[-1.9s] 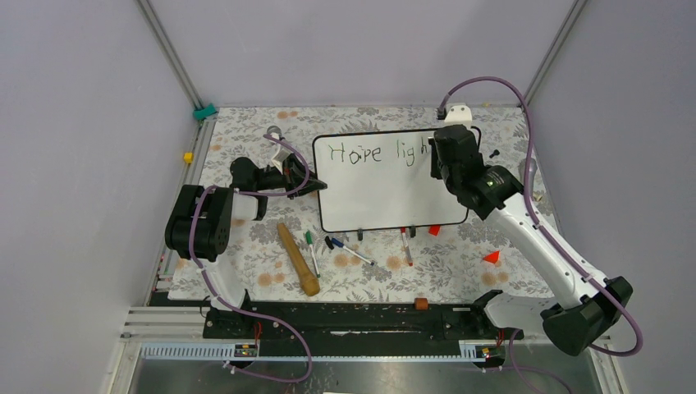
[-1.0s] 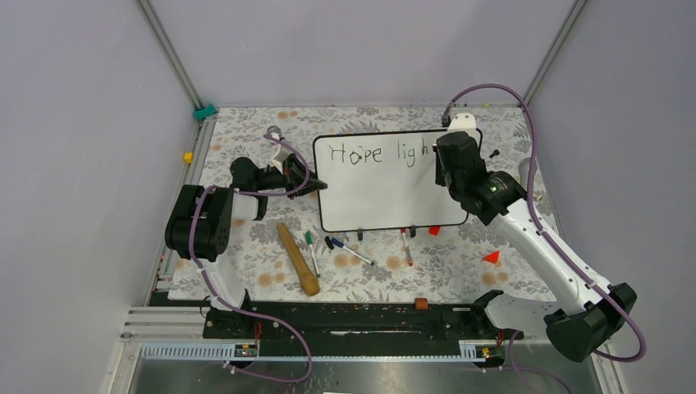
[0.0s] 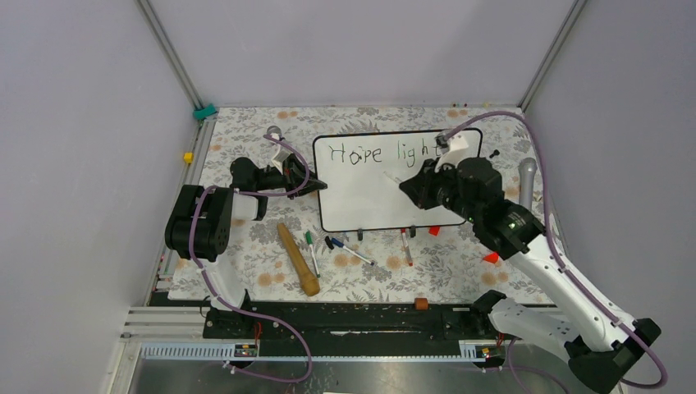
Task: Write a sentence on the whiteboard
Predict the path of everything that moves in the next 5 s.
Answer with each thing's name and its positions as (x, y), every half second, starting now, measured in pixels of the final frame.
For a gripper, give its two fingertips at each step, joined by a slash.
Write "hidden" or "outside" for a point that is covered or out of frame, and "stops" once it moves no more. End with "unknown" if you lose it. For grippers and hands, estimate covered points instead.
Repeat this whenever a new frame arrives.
white marker with black ink: (400, 184) (375, 205) (422, 162) (445, 154) (452, 149) stops
robot's right gripper: (401, 184)/(403, 184) (376, 205)/(377, 204) (421, 168)/(423, 168) (450, 162)/(453, 162) stops

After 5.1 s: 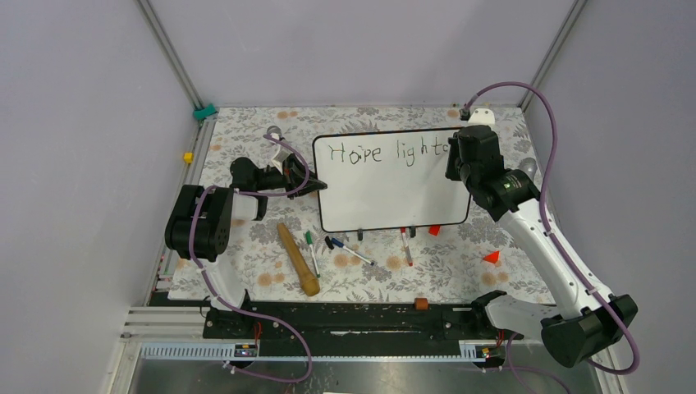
white marker with black ink: (452, 145) (451, 148) (451, 151) (404, 174) (359, 193) (344, 197) (341, 195) (335, 191) (332, 192) hidden hidden
robot's right gripper: (452, 160)/(454, 160) (450, 166)/(452, 166) (445, 168)/(448, 168) (425, 175)/(427, 174) (357, 201)/(359, 200) (346, 206)/(348, 205) (346, 205)/(348, 204) (340, 196)/(343, 195) (342, 197)/(344, 196) stops

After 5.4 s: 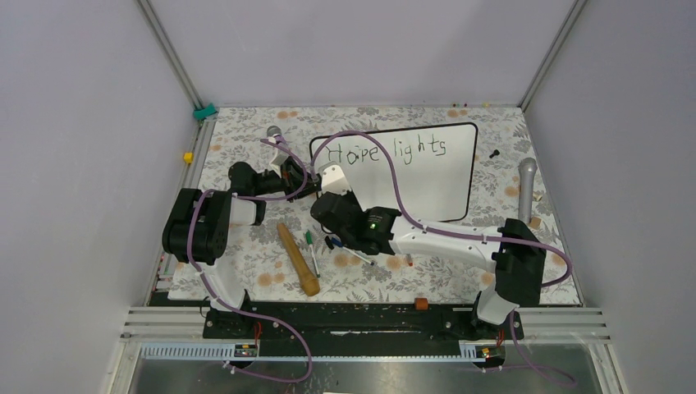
robot's right gripper: (342, 203)/(344, 202) (348, 202)/(350, 201) (347, 198)/(349, 197) (345, 195)/(347, 194) (345, 197)/(346, 196) (346, 207)/(348, 206) (350, 211)/(351, 210) (353, 204)/(355, 203) (358, 196)/(360, 195) stops

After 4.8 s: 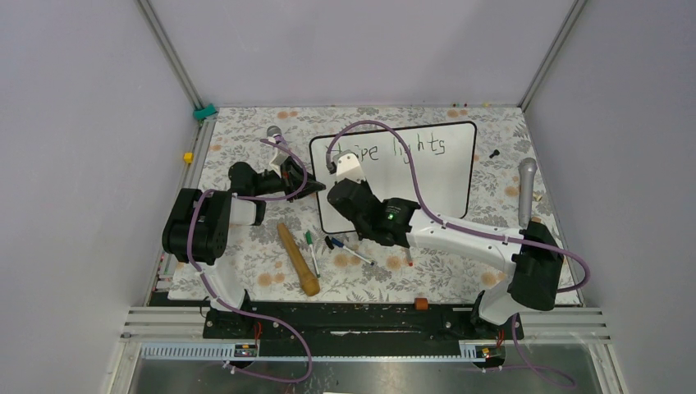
robot's right gripper: (354, 194)/(355, 193) (355, 206)/(357, 205) (356, 209)/(358, 208) (354, 202)/(356, 201) (355, 201)/(357, 200) (360, 201)/(362, 200) (364, 208)/(366, 207) (369, 200)/(371, 199) (367, 203)/(369, 202) (370, 201)/(372, 200) (372, 198)/(374, 197)

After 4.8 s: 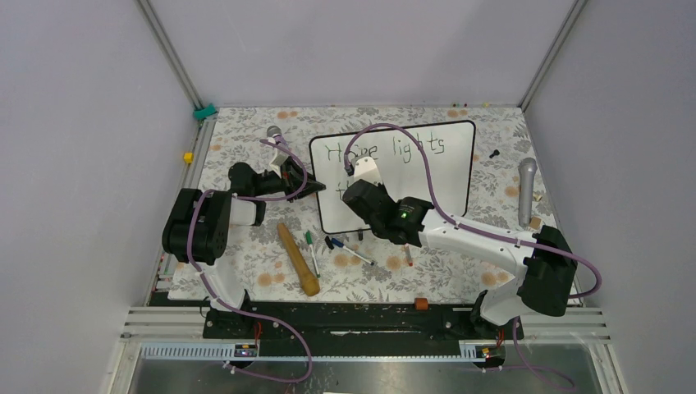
robot's right gripper: (372, 200)/(374, 200) (370, 193)/(372, 192) (367, 197)/(369, 196) (371, 203)/(373, 202) (376, 204)/(378, 203) (385, 202)/(387, 201) (399, 203)/(401, 202) (397, 206)/(400, 205) (401, 204)/(403, 203) (400, 196)/(402, 195) (400, 196)/(402, 195)

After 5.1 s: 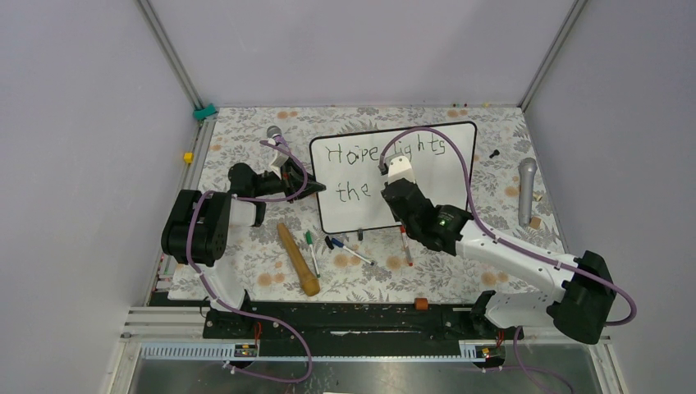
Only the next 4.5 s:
white marker with black ink: (388, 189) (391, 192) (394, 188) (395, 185) (397, 187) (397, 186) (401, 182) (408, 183) stops
robot's right gripper: (400, 196)/(402, 195) (402, 200)/(404, 199) (406, 195)/(408, 194) (405, 191)/(407, 191) (406, 197)/(408, 196) (408, 196)/(410, 195) (409, 189)/(411, 189) (418, 191)/(421, 190) stops

